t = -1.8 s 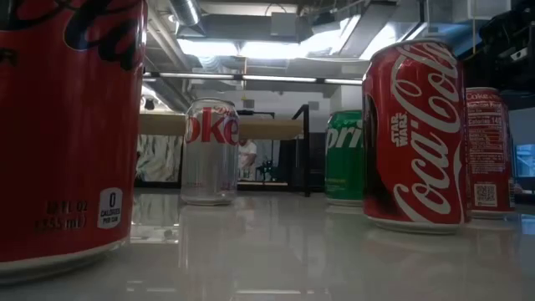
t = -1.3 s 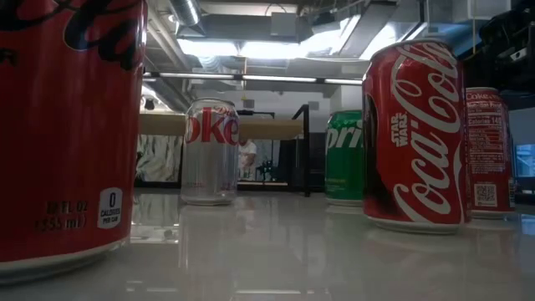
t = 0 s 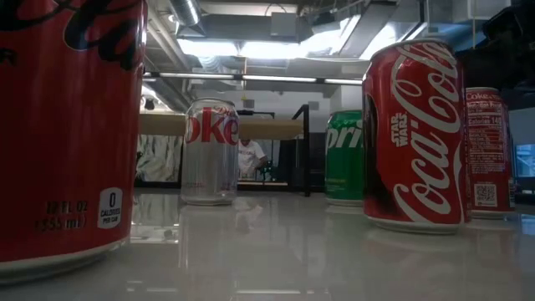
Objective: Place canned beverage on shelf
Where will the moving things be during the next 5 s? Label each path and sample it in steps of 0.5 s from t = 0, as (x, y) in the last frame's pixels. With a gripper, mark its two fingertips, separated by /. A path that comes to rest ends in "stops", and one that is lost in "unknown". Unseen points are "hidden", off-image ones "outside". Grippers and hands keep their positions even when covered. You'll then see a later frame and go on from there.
robot's right gripper: (435, 62)/(435, 62) (445, 2)/(427, 27) outside (411, 7)/(405, 26) (404, 85)/(399, 87) (398, 122)/(390, 124) (396, 133)/(388, 134) (391, 140)/(383, 139) (381, 136)/(375, 136) (381, 136)/(375, 136) (387, 153)/(378, 152)

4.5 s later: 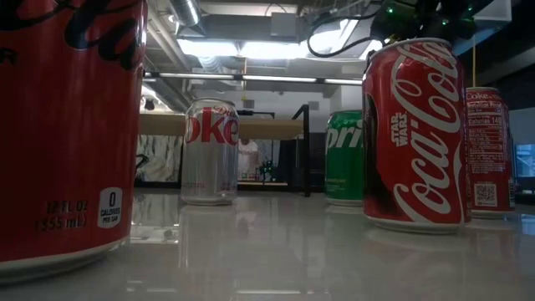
red Coca-Cola Zero can: hidden hidden hidden hidden hidden (349, 94) (322, 92) (295, 90) (277, 88) (275, 98) (276, 102)
robot's right gripper: (381, 136)/(375, 136) (387, 153)/(378, 152) (387, 157)/(378, 154) (386, 154)/(378, 154) (380, 133)/(371, 137) (345, 61)/(337, 69) (305, 54)/(299, 60) (289, 76)/(286, 79) (280, 79)/(277, 81) (278, 96)/(275, 97) (279, 98)/(277, 98)

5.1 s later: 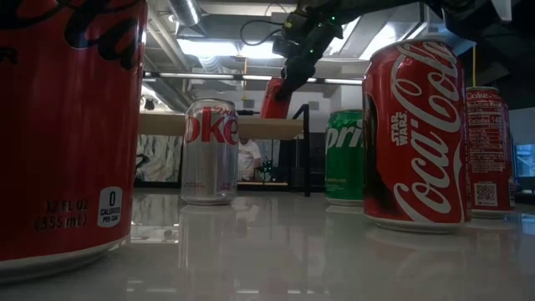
robot's right gripper: (279, 98)/(277, 98) (279, 98)/(276, 98) (278, 97)/(275, 97) (274, 95)/(272, 94) (283, 91)/(282, 89) (275, 71)/(280, 74) (264, 73)/(272, 80) (261, 86)/(268, 92) (261, 86)/(267, 92) (262, 85)/(265, 89) (264, 84)/(263, 87)

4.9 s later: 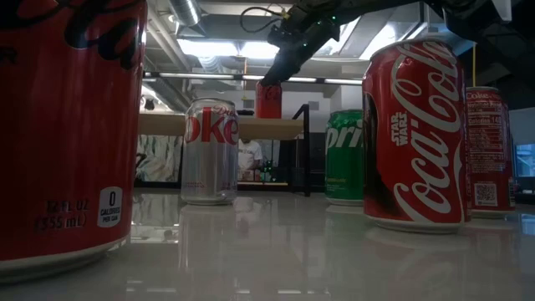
robot's left gripper: (146, 75)/(131, 60) (146, 75)/(131, 60) (146, 75)/(131, 60) (146, 75)/(131, 60) (146, 75)/(131, 60) (146, 75)/(131, 59) (146, 75)/(131, 59) (146, 76)/(131, 58) (146, 73)/(131, 53) (142, 34)/(121, 0) (167, 28)/outside
robot's right gripper: (264, 85)/(264, 88) (264, 84)/(262, 86) (263, 85)/(262, 86) (263, 85)/(261, 86) (263, 85)/(262, 87) (263, 85)/(262, 87) (264, 89)/(264, 90) (265, 88)/(265, 88) (267, 62)/(268, 65) (282, 1)/(270, 19) outside

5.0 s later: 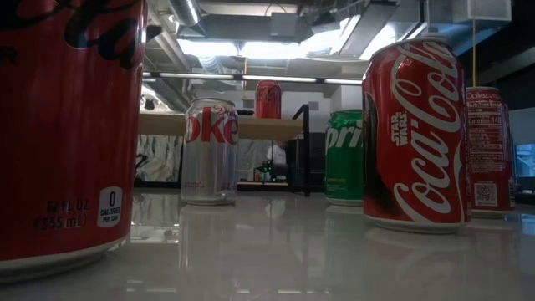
silver Diet Coke can: (210, 152) (210, 152) (210, 152) (210, 152) (210, 152) (210, 152) (210, 152) (211, 152) (217, 144) (235, 110) (237, 79)
robot's left gripper: (167, 28)/outside (224, 28)/outside (222, 27)/(228, 1) (229, 29)/(237, 2) (248, 57)/(257, 34) (225, 96)/(236, 79) (217, 103)/(225, 89) (218, 134)/(226, 128) (220, 140)/(228, 135) (246, 94)/(254, 80) (252, 46)/(260, 31)
robot's right gripper: outside outside outside outside outside/(344, 16) (375, 34)/(358, 57) (375, 52)/(358, 73) stops

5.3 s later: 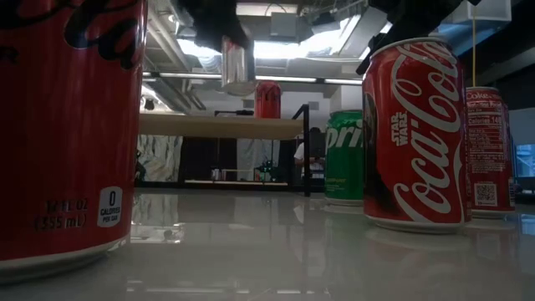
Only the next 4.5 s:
silver Diet Coke can: (238, 60) (235, 82) (227, 99) stops
robot's left gripper: (238, 60)/(246, 49) (233, 85)/(242, 78) (227, 97)/(236, 92) stops
robot's right gripper: (376, 53)/(358, 73) (371, 48)/(354, 69) (371, 48)/(354, 69) (363, 41)/(347, 61) stops

